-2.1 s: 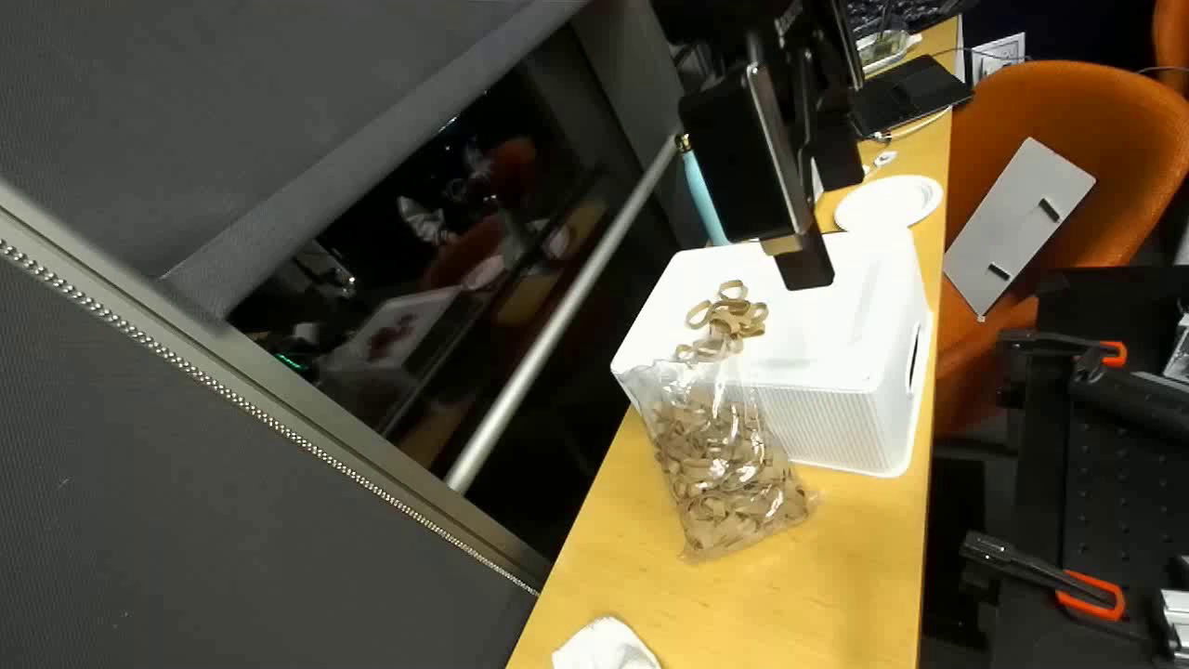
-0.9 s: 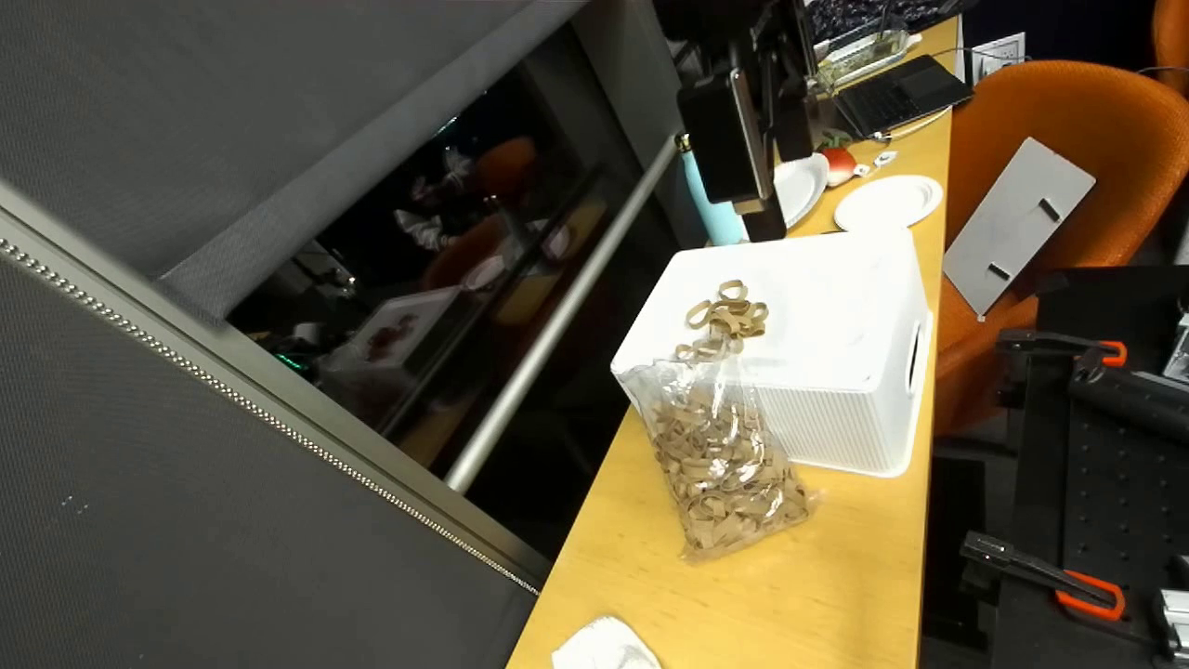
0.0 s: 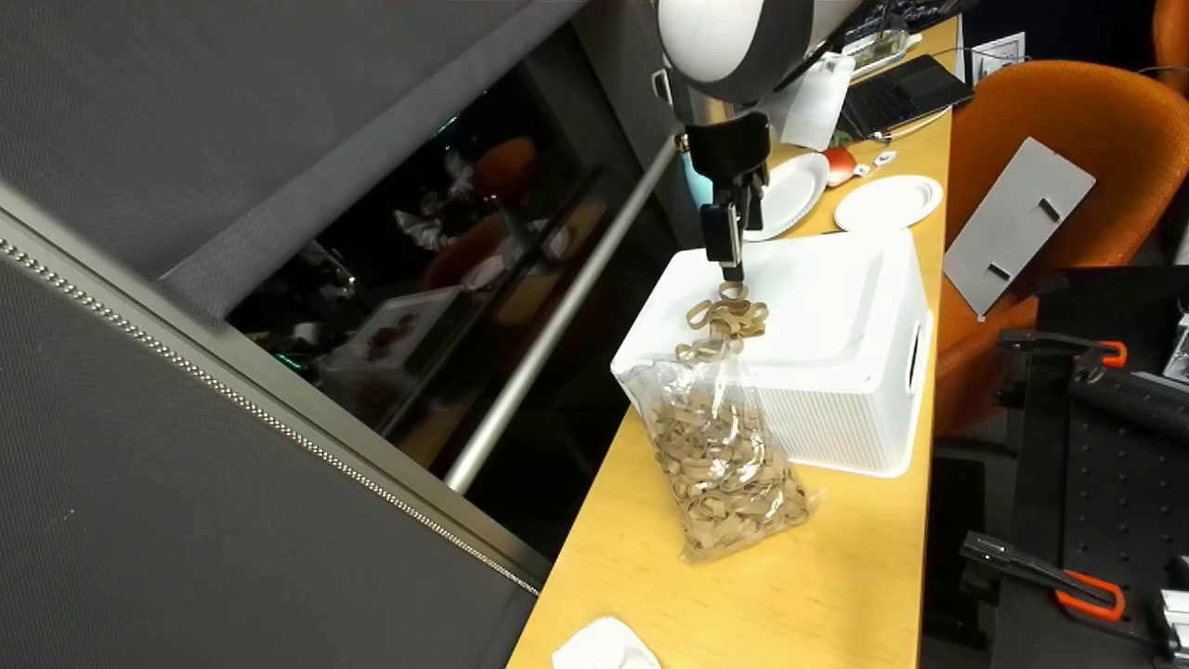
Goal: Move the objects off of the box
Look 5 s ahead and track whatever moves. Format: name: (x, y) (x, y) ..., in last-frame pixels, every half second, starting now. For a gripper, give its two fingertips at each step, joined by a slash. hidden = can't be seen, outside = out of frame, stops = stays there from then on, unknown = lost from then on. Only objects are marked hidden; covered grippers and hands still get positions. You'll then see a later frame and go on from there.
clump of tan rubber bands: (738, 320) (738, 320) (738, 320) (739, 320) (738, 320) (723, 321) (694, 317) (681, 329) (677, 348) (672, 370) (670, 399)
gripper: (756, 231)/(738, 278) (754, 255)/(737, 298) (736, 276)/(719, 317) (730, 302)/(712, 341) (727, 318)/(719, 335) (711, 323)/(709, 326) (684, 314)/(682, 317) (665, 331)/(663, 335) (667, 345)/(665, 349) (658, 374)/(656, 378) (654, 402)/(652, 406)

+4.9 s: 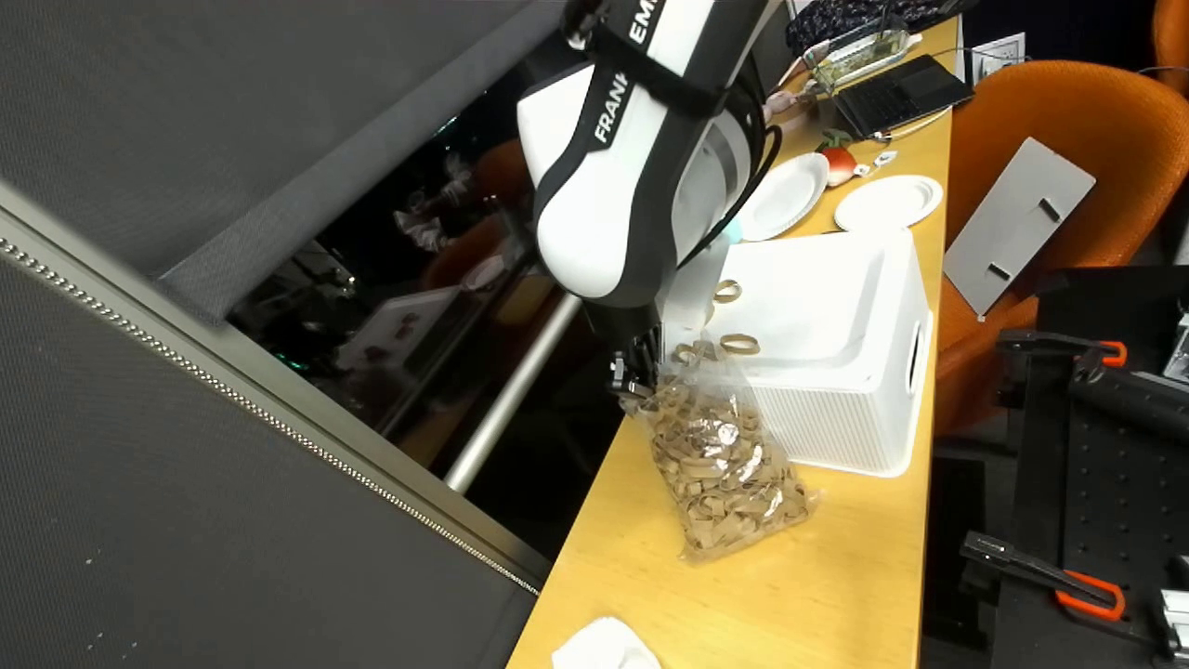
clump of tan rubber bands: (669, 398) (684, 400) (713, 389) (723, 385) (721, 386) (718, 389) (710, 397) stops
gripper: (653, 401)/(651, 405) (673, 408)/(671, 412) (715, 390)/(713, 394) (728, 359)/(726, 362) (718, 365)/(716, 369) (722, 366)/(711, 391) (715, 343)/(691, 393) (712, 315)/(688, 367) (750, 262)/(722, 312) (780, 219)/(743, 261) (763, 227)/(727, 266)

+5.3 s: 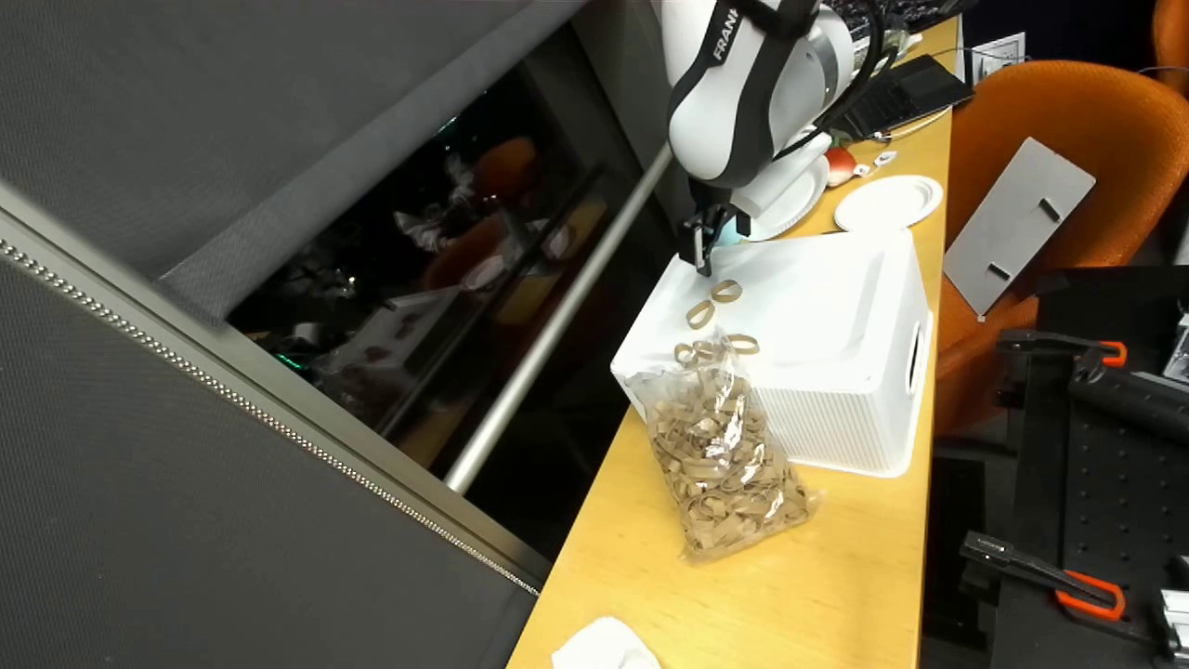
tan rubber band: (726, 292) (726, 292) (726, 292) (726, 294) (723, 297) (718, 302) (708, 312) (698, 322) (688, 328) (678, 342) (668, 374)
tan rubber band: (700, 314) (700, 314) (700, 314) (700, 314) (702, 314) (703, 314) (693, 319) (682, 324) (670, 328) (658, 348) (650, 384)
gripper: (744, 236)/(707, 273) (721, 262)/(685, 297) (709, 282)/(673, 317) (712, 293)/(674, 328) (717, 299)/(685, 327) (708, 309)/(698, 317) (691, 324)/(691, 324) (678, 321)/(678, 322) (664, 314)/(664, 315) (654, 335)/(654, 335) (641, 379)/(640, 380)

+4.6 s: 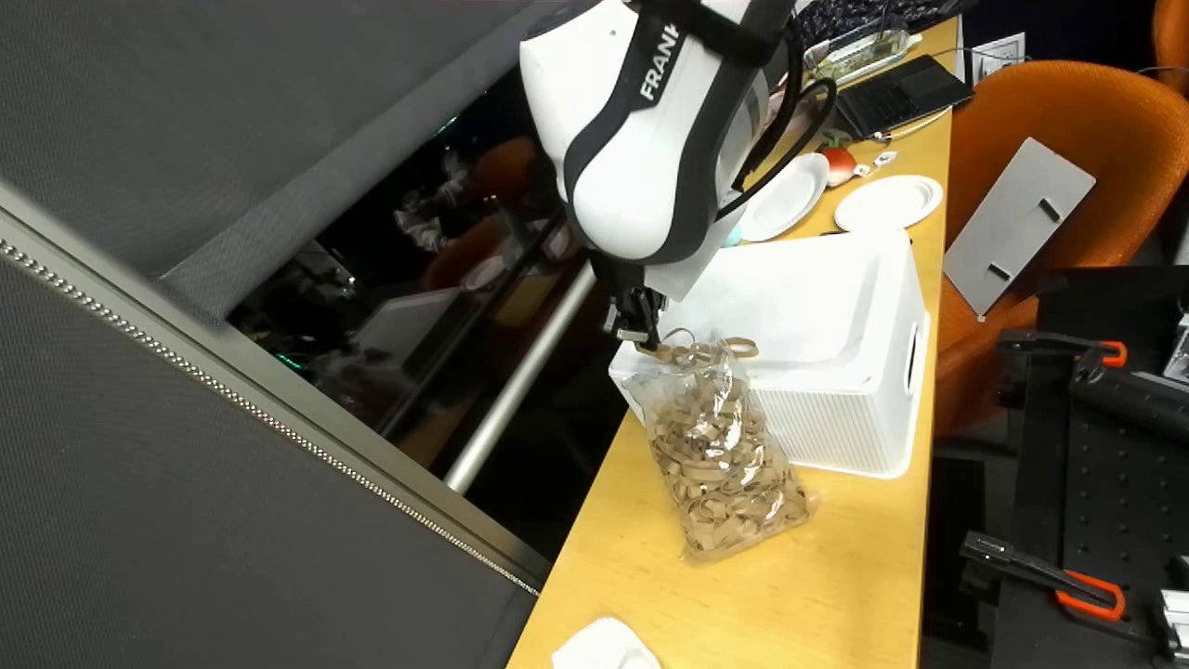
tan rubber band: (676, 346) (666, 381) (689, 390) (707, 384) stops
tan rubber band: (656, 353) (649, 391) (677, 395) (696, 387) stops
gripper: (651, 343)/(651, 344) (643, 385)/(642, 386) (674, 391)/(673, 392) (705, 366)/(704, 366) (713, 341)/(700, 361) (710, 292)/(678, 341) (734, 245)/(692, 292) (738, 266)/(695, 309) (720, 290)/(677, 330) (710, 317)/(666, 357) (707, 330)/(669, 364)

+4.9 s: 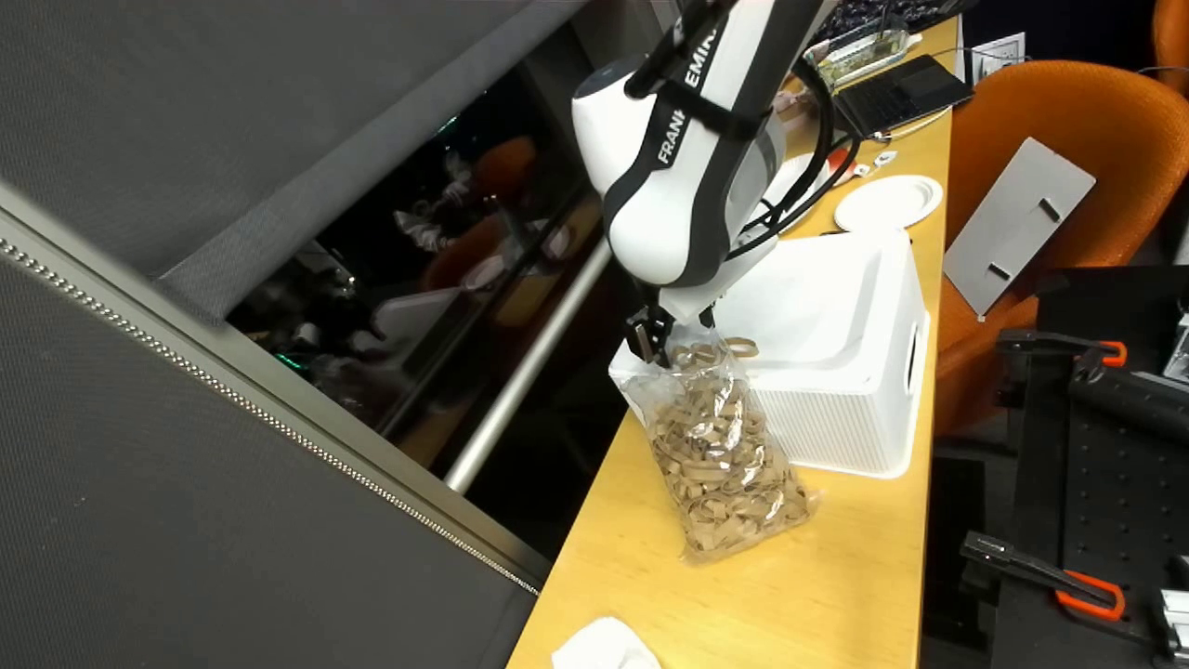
pair of tan rubber bands: (695, 355) (695, 355) (691, 357) (688, 351) (684, 345) (676, 351) (672, 362) (673, 374) (677, 388) (678, 397) (678, 400)
gripper: (707, 326)/(666, 363) (706, 341)/(676, 367) (685, 354)/(682, 358) (682, 355)/(681, 356) (671, 339)/(669, 341) (659, 340)/(658, 342) (653, 356)/(651, 358) (662, 354)/(648, 370) (676, 325)/(642, 364) (730, 319)/(683, 375) (786, 275)/(734, 329)

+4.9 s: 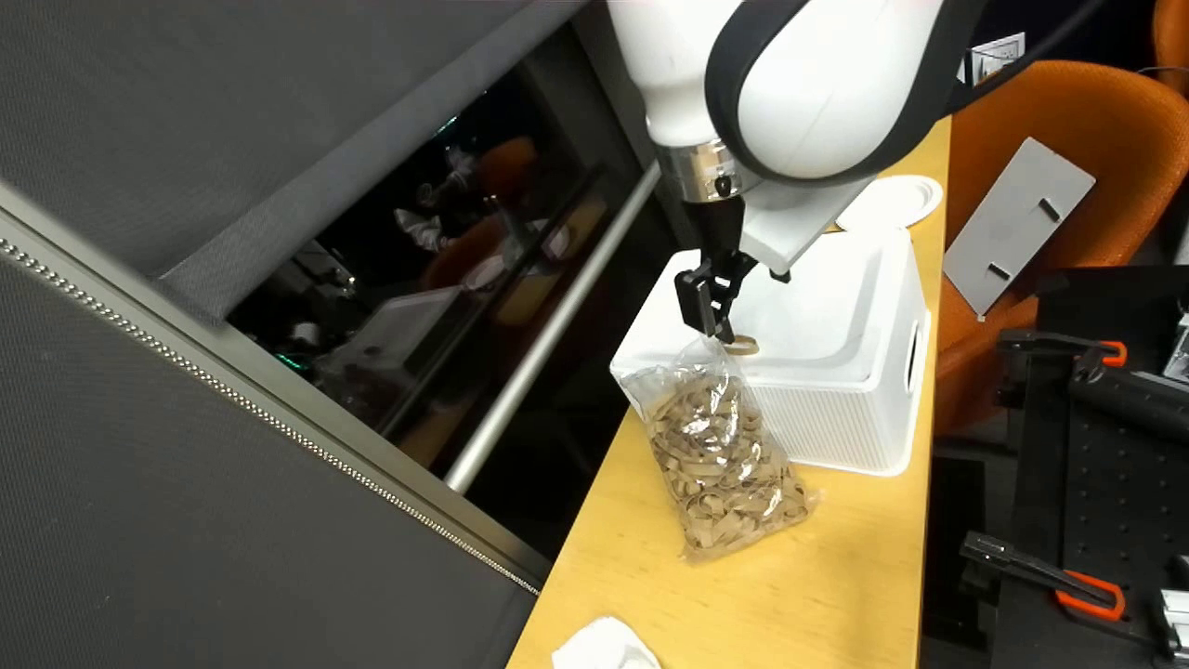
tan rubber band: (738, 346) (738, 346) (738, 346) (738, 346) (738, 346) (738, 346) (738, 346) (738, 347) (731, 351) (725, 346) (723, 318)
gripper: (779, 281)/(728, 336) (808, 257)/(756, 307) (793, 272)/(744, 319) (776, 285)/(731, 330) (767, 299)/(723, 343) (762, 307)/(719, 350) (750, 325)/(725, 350) (730, 342)/(729, 344) (716, 349)/(715, 350) (712, 338)/(711, 339) (710, 310)/(709, 311)

